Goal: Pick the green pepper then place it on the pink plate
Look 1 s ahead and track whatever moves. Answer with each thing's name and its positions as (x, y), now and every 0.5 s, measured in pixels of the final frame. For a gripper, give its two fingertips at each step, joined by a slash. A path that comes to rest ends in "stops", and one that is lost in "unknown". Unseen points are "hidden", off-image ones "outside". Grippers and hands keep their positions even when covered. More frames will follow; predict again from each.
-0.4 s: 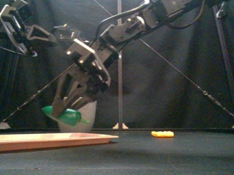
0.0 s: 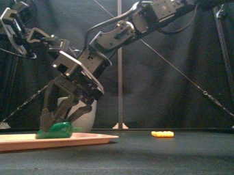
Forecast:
right gripper: (44, 132)/(56, 130) (63, 74)/(71, 81) (103, 47)/(104, 57)

